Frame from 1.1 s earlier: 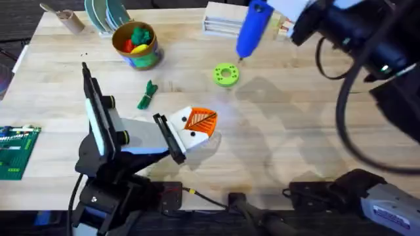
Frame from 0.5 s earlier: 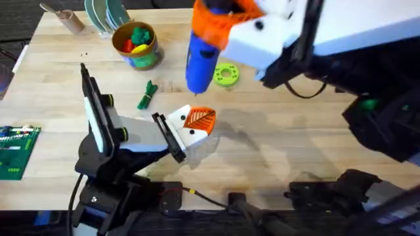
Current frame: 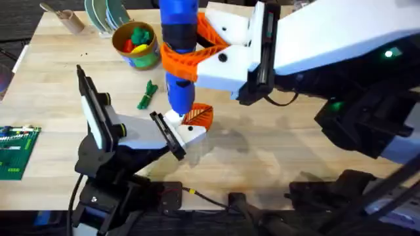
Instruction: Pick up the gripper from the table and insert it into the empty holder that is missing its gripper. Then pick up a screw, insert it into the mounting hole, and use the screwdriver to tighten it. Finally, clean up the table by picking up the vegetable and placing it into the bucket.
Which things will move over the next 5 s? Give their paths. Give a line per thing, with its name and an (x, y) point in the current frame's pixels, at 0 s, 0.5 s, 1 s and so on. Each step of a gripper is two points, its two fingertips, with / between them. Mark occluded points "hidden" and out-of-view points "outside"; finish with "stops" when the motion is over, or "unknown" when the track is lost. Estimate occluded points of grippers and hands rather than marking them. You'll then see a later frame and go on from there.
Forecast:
blue electric screwdriver: (180, 52) (175, 52) (175, 48) (175, 42) (185, 31) (231, 11) (269, 31) (279, 59) (279, 56) stops
left gripper: (211, 106)/(213, 108) (211, 105)/(213, 107) (211, 105)/(213, 107) (211, 105)/(213, 107) (211, 105)/(213, 107) (211, 105)/(213, 107) (211, 105)/(213, 107) (210, 104)/(214, 108) (207, 101)/(217, 113) (204, 99)/(219, 114) (193, 95)/(219, 118)
right gripper: (161, 50)/(176, 29) (157, 52)/(172, 31) (157, 47)/(172, 25) (157, 41)/(174, 17) (168, 28)/(184, 8) (218, 5)/(230, 3) (260, 33)/(266, 22) (261, 70)/(266, 51) (254, 71)/(266, 34) (244, 47)/(259, 15) (235, 28)/(256, 0)

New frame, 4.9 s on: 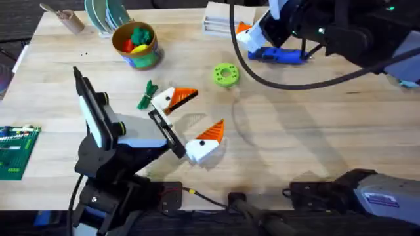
green toy vegetable bundle: (148, 94) (148, 94) hidden hidden (148, 94) (148, 94) (138, 71) (126, 42) (114, 13) (125, 32) (132, 41)
left gripper: (198, 92)/(224, 119) (151, 95)/(189, 101) (108, 82)/(153, 77) (116, 80)/(151, 77) (126, 84)/(159, 83) (133, 91)/(162, 91) (128, 71)/(150, 71) (120, 44)/(136, 43) (113, 16)/(121, 16) (119, 31)/(130, 29) (113, 29)/(136, 27)
right gripper: (237, 28)/(257, 0) (231, 28)/(251, 1) (229, 31)/(249, 2) stops

